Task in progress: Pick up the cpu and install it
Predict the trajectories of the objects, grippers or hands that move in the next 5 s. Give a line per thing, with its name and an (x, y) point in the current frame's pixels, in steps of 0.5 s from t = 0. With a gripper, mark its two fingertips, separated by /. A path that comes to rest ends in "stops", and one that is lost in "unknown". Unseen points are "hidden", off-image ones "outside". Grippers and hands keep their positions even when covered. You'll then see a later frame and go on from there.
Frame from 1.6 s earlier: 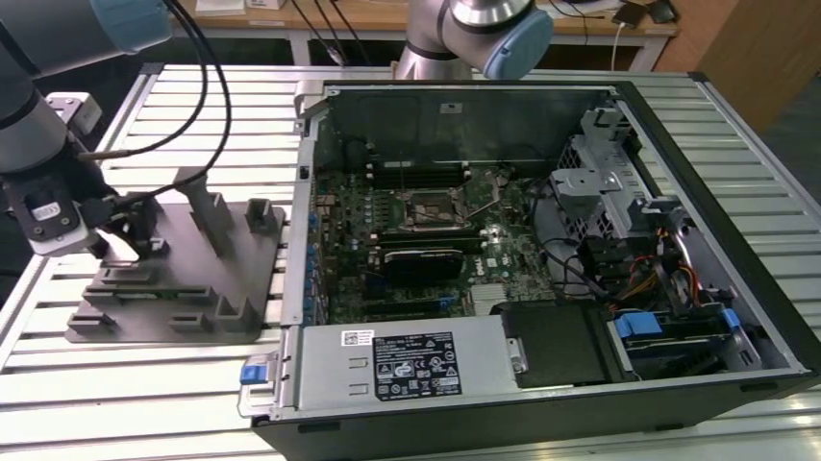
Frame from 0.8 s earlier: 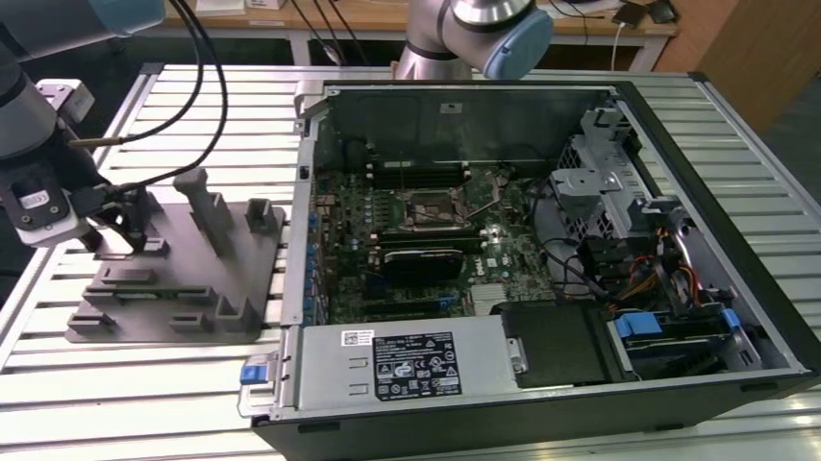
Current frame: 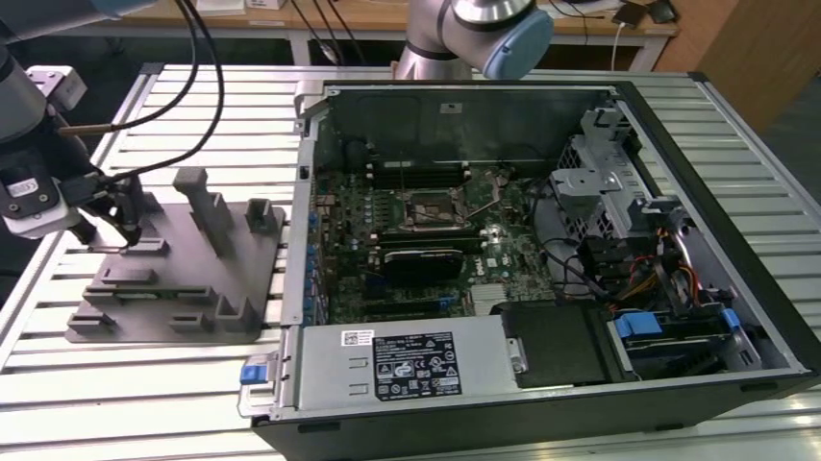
silver square CPU: (109, 234) (105, 229) (101, 225) (97, 220) (91, 213) (85, 206) (78, 199) (72, 192) (65, 183) (57, 174) (49, 164)
gripper: (139, 243)/(101, 243) (135, 239)/(97, 239) (132, 234)/(93, 234) (128, 229)/(88, 229) (124, 224)/(83, 224) (119, 217)/(78, 217) (114, 210)/(72, 210) (108, 202)/(65, 202) (101, 193)/(57, 193) (94, 184)/(49, 184) (87, 174)/(41, 174)

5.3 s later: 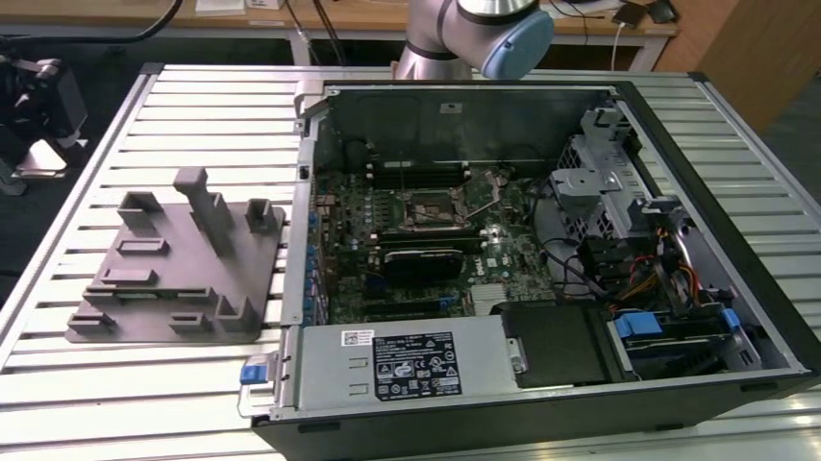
silver square CPU: (42, 158) (36, 150) (35, 147) (39, 146) (47, 146) (58, 146) (69, 146) (80, 146) (91, 146) (100, 146) (109, 145)
gripper: (82, 167)/(36, 167) (76, 159)/(28, 159) (76, 158)/(28, 158) (81, 158)/(33, 158) (90, 158)/(42, 158) (99, 158)/(51, 158) (110, 158)/(62, 158) (121, 158)/(73, 158) (130, 158)/(83, 158) (139, 158)/(92, 158) (147, 158)/(100, 157)

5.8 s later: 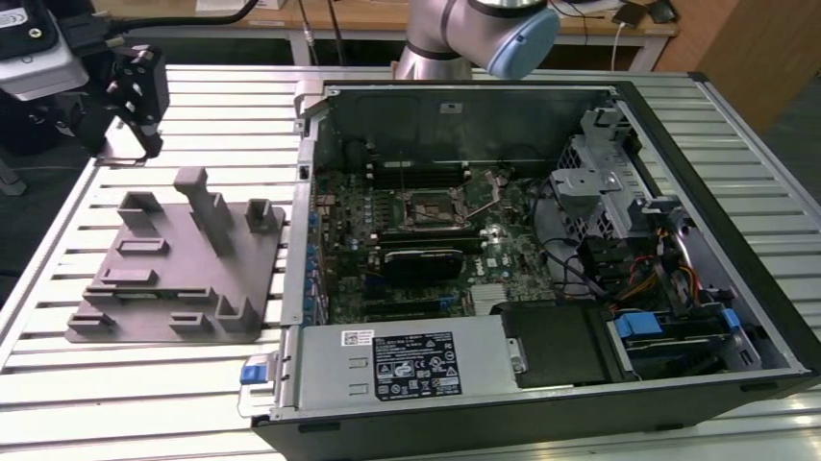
silver square CPU: (123, 145) (131, 145) (139, 145) (145, 145) (152, 145) (163, 145) (174, 145) (182, 145) (191, 145) (201, 145) (211, 145)
gripper: (160, 157)/(113, 157) (167, 157)/(120, 157) (174, 157)/(127, 157) (181, 157)/(135, 157) (189, 157)/(143, 157) (199, 157)/(152, 157) (207, 157)/(161, 157) (215, 157)/(169, 157) (224, 157)/(178, 157) (232, 157)/(186, 157) (241, 157)/(195, 156)

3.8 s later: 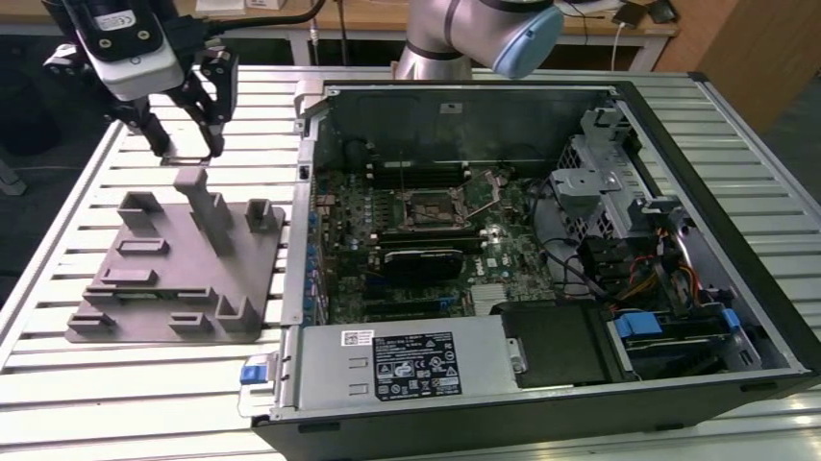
silver square CPU: (187, 145) (197, 145) (207, 145) (217, 145) (227, 145) (238, 144) (249, 144) (261, 143) (273, 143) (284, 143) (295, 143)
gripper: (220, 157)/(174, 157) (229, 157)/(183, 157) (237, 157)/(191, 157) (247, 156)/(202, 156) (258, 156)/(212, 156) (269, 156)/(223, 156) (280, 156)/(235, 156) (290, 156)/(245, 156) (301, 156)/(256, 156) (311, 156)/(267, 156) (322, 156)/(277, 156)

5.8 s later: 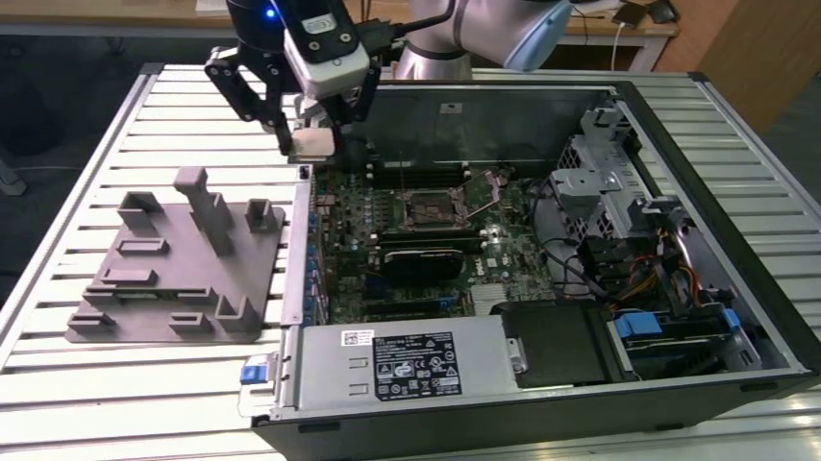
silver square CPU: (313, 143) (324, 143) (334, 143) (345, 143) (355, 143) (365, 143) (374, 146) (383, 150) (391, 154) (398, 159) (404, 164)
gripper: (339, 156)/(295, 155) (349, 155)/(305, 155) (360, 155)/(316, 155) (370, 155)/(326, 155) (379, 155)/(336, 155) (389, 155)/(345, 155) (399, 156)/(355, 156) (407, 159)/(364, 159) (413, 165)/(371, 165) (420, 171)/(378, 171) (426, 175)/(385, 175)

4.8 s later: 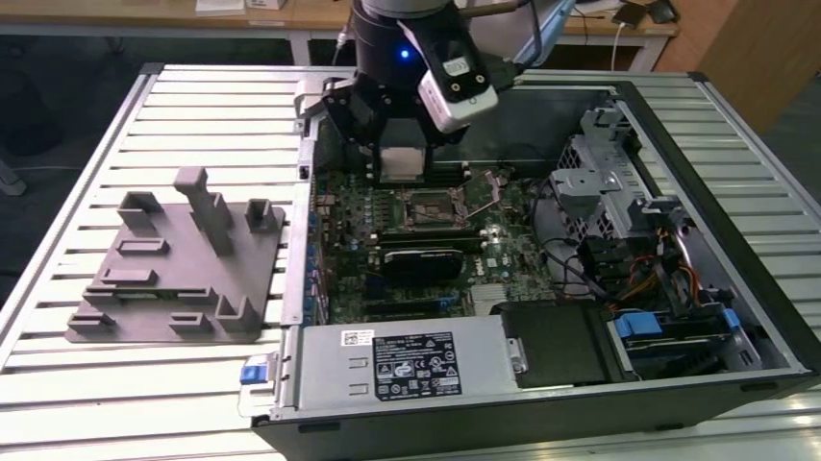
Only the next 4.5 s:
silver square CPU: (402, 163) (409, 167) (416, 171) (421, 175) (427, 179) (434, 183) (437, 186) stops
gripper: (423, 173)/(382, 174) (430, 177)/(390, 177) (436, 181)/(396, 181) (442, 185)/(402, 185) (446, 189)/(407, 189) (452, 193)/(413, 193) (458, 197)/(420, 197) stops

